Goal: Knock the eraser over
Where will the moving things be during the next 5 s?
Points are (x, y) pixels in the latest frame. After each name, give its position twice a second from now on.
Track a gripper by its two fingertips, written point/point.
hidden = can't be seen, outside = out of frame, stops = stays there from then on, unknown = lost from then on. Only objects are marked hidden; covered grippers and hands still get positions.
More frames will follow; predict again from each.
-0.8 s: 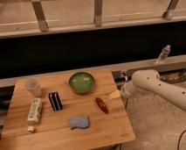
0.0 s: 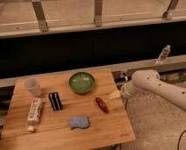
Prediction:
robot's right gripper: (110, 98)/(127, 98) (110, 98)/(127, 98) (110, 98)/(127, 99) (110, 98)/(127, 99) (110, 98)/(127, 99) (108, 97)/(125, 97) (90, 97)/(106, 92) (82, 100)/(99, 94) (80, 102)/(97, 94) (62, 108)/(78, 96) (55, 109)/(71, 96)

